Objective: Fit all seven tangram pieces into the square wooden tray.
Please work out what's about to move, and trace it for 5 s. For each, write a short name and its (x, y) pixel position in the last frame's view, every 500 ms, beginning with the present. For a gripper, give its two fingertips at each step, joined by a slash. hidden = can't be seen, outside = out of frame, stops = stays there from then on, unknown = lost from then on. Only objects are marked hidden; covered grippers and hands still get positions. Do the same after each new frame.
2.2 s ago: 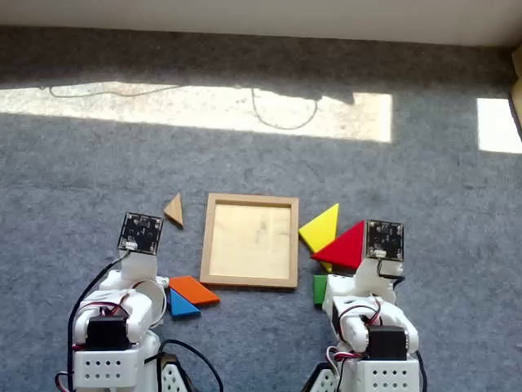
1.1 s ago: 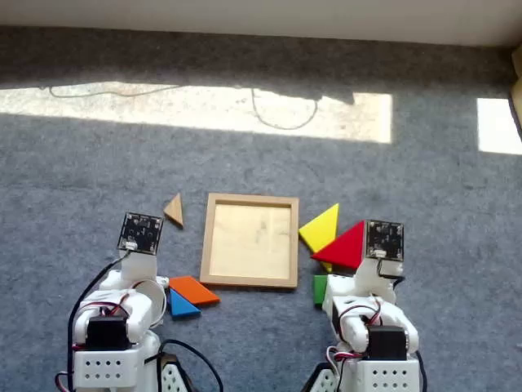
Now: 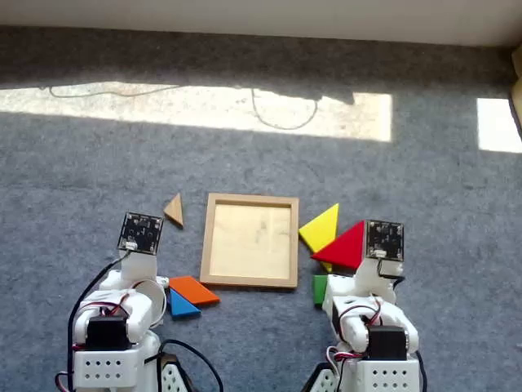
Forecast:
large red triangle: (347, 247) (347, 247) (347, 247) (346, 248) (346, 249) (345, 249) (343, 250) (339, 257) (338, 267) stops
right gripper: (361, 282)/(367, 283) (364, 265)/(369, 267) (366, 247)/(372, 251) (359, 243)/(367, 248) (351, 239)/(362, 245) (347, 237)/(359, 245) (345, 237)/(359, 245) (344, 239)/(358, 247) (343, 243)/(358, 249) (336, 232)/(352, 234) (329, 220)/(345, 220)

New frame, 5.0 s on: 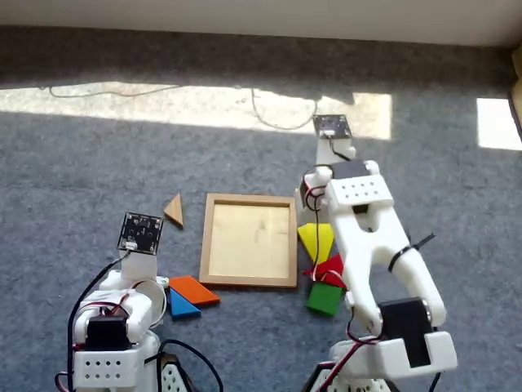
large yellow triangle: (321, 237) (323, 245) (325, 252) (325, 257) (326, 259) (325, 261) (323, 264) stops
large red triangle: (338, 267) (340, 268) (342, 269) (343, 270) (344, 271) (346, 274) (347, 278) (348, 278) (350, 278) stops
green square: (324, 299) (324, 303) (324, 306) stops
right gripper: (329, 220)/(345, 220) (327, 229)/(344, 229) (324, 237)/(341, 237) (314, 242)/(332, 241) (310, 247)/(330, 245) (313, 252)/(335, 250) (309, 258)/(333, 254) (309, 259)/(335, 253) (309, 260)/(336, 252) (307, 263)/(337, 253) (307, 266)/(339, 254)

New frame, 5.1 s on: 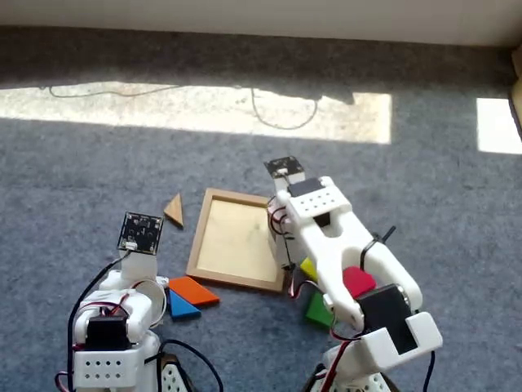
large yellow triangle: (324, 267) (323, 269) (323, 271) (323, 274) (324, 276) (325, 277) (325, 277) (325, 276) (328, 268) (332, 257) (329, 248)
large red triangle: (353, 279) (355, 280) (357, 281) (361, 282) (365, 283) stops
right gripper: (307, 266)/(339, 254) (308, 269)/(341, 257) (309, 272)/(343, 260) (307, 276)/(343, 262) (306, 279)/(341, 263) (306, 281)/(341, 264) (311, 280)/(339, 267) (313, 279)/(338, 267) (316, 271)/(340, 259) (319, 260)/(344, 249) (317, 250)/(341, 240)

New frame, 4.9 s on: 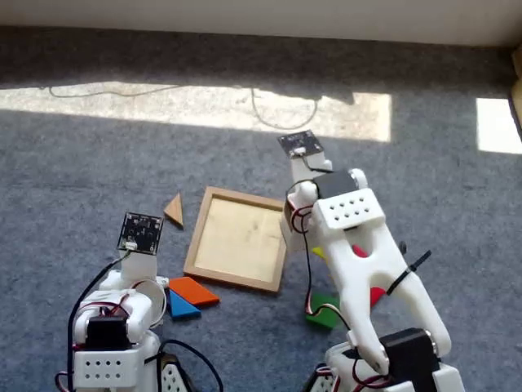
large yellow triangle: (334, 249) (307, 243) (272, 244) (276, 247) (275, 246) (274, 243) (272, 242) stops
right gripper: (322, 251)/(347, 241) (294, 245)/(319, 234) (261, 249)/(284, 235) (263, 249)/(288, 239) (262, 246)/(287, 239) (260, 243)/(286, 238) (258, 241)/(285, 237) (266, 240)/(295, 232) (275, 240)/(303, 231) (281, 241)/(307, 233) (288, 239)/(313, 232)

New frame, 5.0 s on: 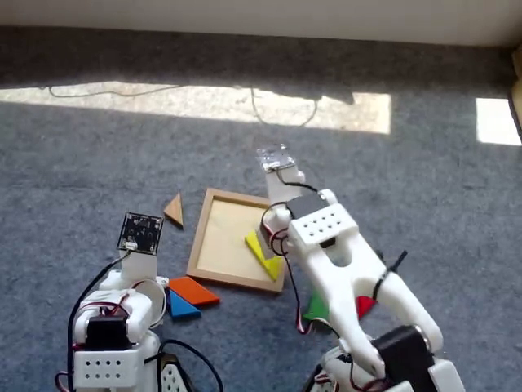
right gripper: (288, 239)/(313, 232) (342, 243)/(368, 238) (353, 265)/(381, 262) (358, 265)/(390, 264) (359, 266)/(397, 266) (358, 267)/(399, 268) (357, 269)/(398, 270) (355, 274)/(395, 274) (353, 278)/(393, 278) (353, 279)/(388, 278) (354, 279)/(382, 277)

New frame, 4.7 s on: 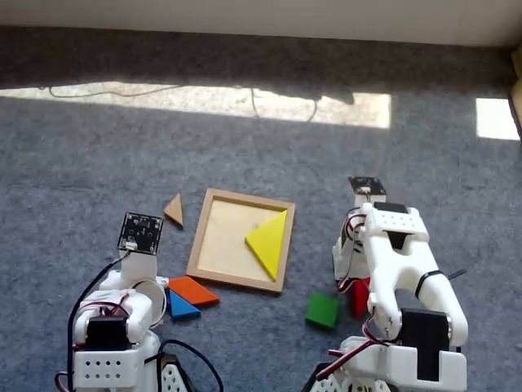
large red triangle: (367, 281) (365, 281) (368, 280) (367, 279) (366, 278) (363, 277) (363, 275) (363, 274) (364, 270) stops
right gripper: (353, 279)/(386, 278) (354, 279)/(380, 277) (358, 277)/(382, 277) (359, 274)/(384, 276) (357, 272)/(384, 274) (352, 272)/(382, 273) (350, 274)/(381, 275) (351, 274)/(379, 275) (353, 271)/(378, 270) (355, 270)/(380, 268) (356, 271)/(381, 267)

